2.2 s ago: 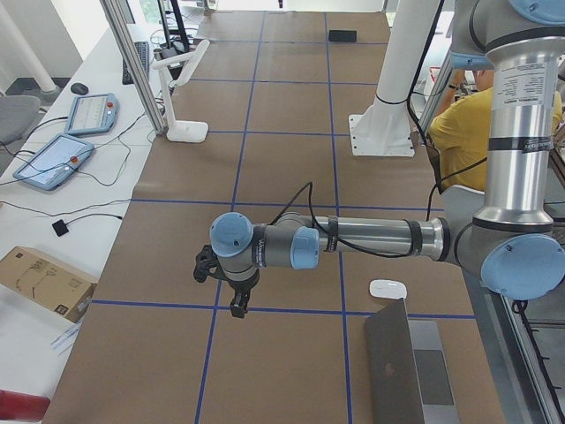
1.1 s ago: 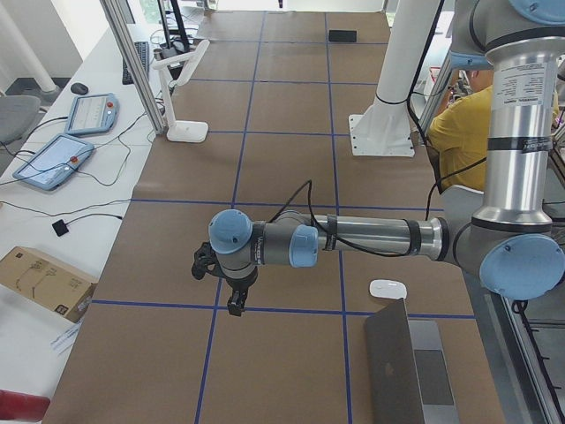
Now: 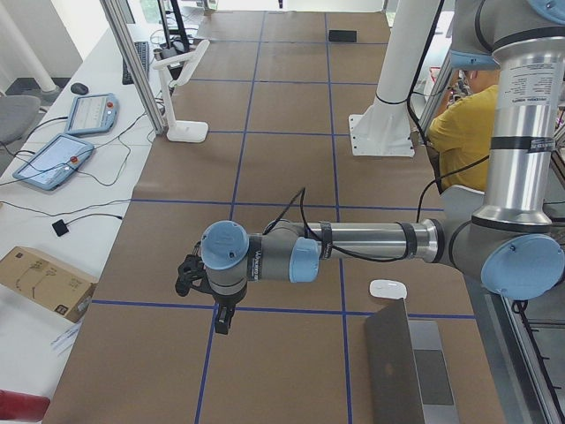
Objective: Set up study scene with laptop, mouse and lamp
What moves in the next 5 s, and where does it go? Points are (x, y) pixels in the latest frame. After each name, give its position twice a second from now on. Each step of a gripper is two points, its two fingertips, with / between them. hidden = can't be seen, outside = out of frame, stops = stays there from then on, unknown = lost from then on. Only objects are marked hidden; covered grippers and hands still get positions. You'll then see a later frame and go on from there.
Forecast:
grey laptop: (406, 373) (406, 373) (406, 373) (406, 373) (406, 373) (406, 373) (406, 373) (401, 372) (387, 370) (374, 369) (350, 363)
robot's left gripper: (225, 329)/(235, 294) (238, 356)/(239, 317) (298, 397)/(279, 356) (389, 391)/(354, 363) (421, 364)/(384, 352) (425, 362)/(391, 357) (426, 366)/(394, 362) (421, 366)/(397, 364) (406, 365)/(405, 365) (391, 364)/(390, 364) (362, 360)/(361, 360)

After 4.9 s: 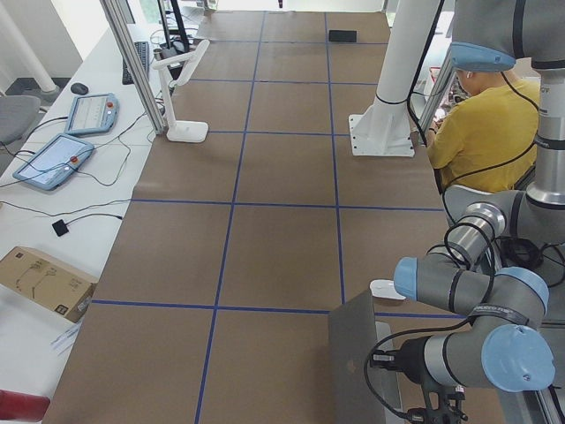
grey laptop: (364, 367) (316, 352) (268, 336) (227, 288) (210, 223) (218, 185) (229, 165) (240, 152) stops
robot's left gripper: (372, 362)/(371, 362) (323, 346)/(322, 345) (257, 295)/(256, 294) (205, 226)/(204, 225) (189, 164)/(188, 164) (197, 130)/(196, 129) (212, 114)/(211, 114) (225, 106)/(224, 106) (231, 104)/(230, 104) (225, 107)/(224, 107) (226, 114)/(225, 113)

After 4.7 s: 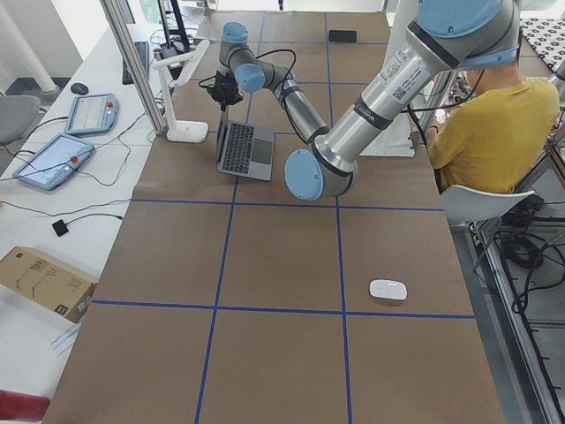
robot's left gripper: (223, 110)/(222, 110) (227, 115)/(226, 115) (228, 117)/(227, 117) (229, 119)/(227, 119) (238, 116)/(219, 109) (249, 119)/(229, 106) (259, 151)/(245, 132) (263, 195)/(257, 171) (272, 245)/(275, 218) (276, 266)/(279, 238) (279, 273)/(282, 244)
robot's right gripper: (282, 11)/(282, 3) (282, 11)/(282, 3) (282, 11)/(282, 3) (282, 12)/(282, 3) (282, 12)/(282, 3) (282, 11)/(282, 3) (281, 11)/(281, 3) (280, 10)/(280, 1) (282, 11)/(282, 4) (303, 14)/(303, 7) (318, 10)/(318, 3)

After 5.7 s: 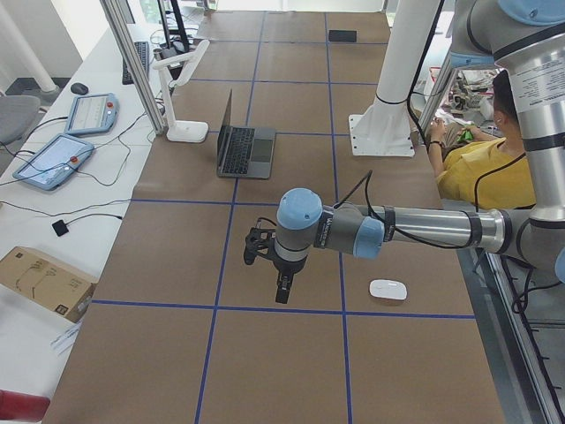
robot's left gripper: (281, 298)/(286, 268) (282, 301)/(288, 270) (288, 303)/(292, 272) stops
robot's right gripper: outside outside outside outside (313, 14)/(328, 10) (321, 24)/(335, 18) (326, 27)/(339, 19) (326, 30)/(338, 23) stops

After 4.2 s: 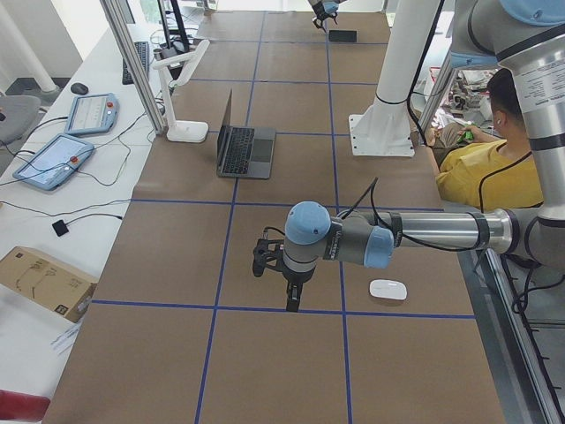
black mouse pad: (343, 36) (343, 36) (342, 36) (341, 36) (333, 39) (315, 47) (296, 55) (282, 65) (276, 80) (270, 92) (264, 100)
robot's right gripper: (326, 33)/(337, 26) (328, 33)/(338, 26) (330, 33)/(338, 27) (333, 32)/(334, 31) (329, 33)/(329, 33) (315, 35)/(315, 35) (293, 40)/(293, 40) (277, 54)/(277, 54) (270, 69)/(270, 69) (260, 85)/(260, 85) (253, 92)/(253, 92)

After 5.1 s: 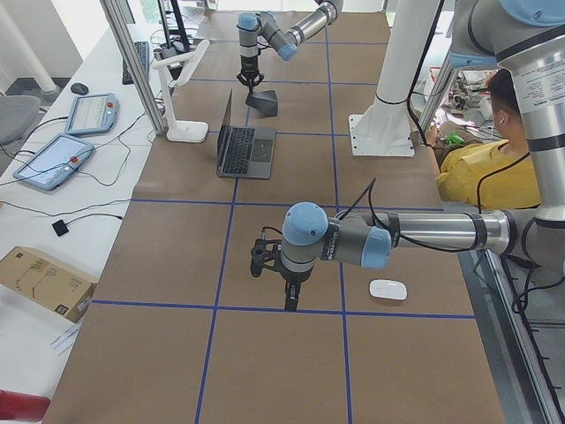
robot's left gripper: (289, 304)/(293, 273) (289, 307)/(292, 275) (289, 308)/(292, 276) (288, 307)/(292, 276) (287, 305)/(291, 274) (274, 296)/(280, 265) (273, 289)/(281, 259) (289, 280)/(295, 250) (310, 286)/(315, 260) (348, 290)/(350, 264) (371, 297)/(372, 271)
robot's right gripper: (252, 94)/(252, 94) (250, 100)/(250, 100) (249, 105)/(251, 106) (243, 104)/(254, 106) (242, 95)/(258, 94) (244, 76)/(254, 70) (253, 48)/(256, 39) (268, 30)/(267, 21) (274, 28)/(274, 20) stops

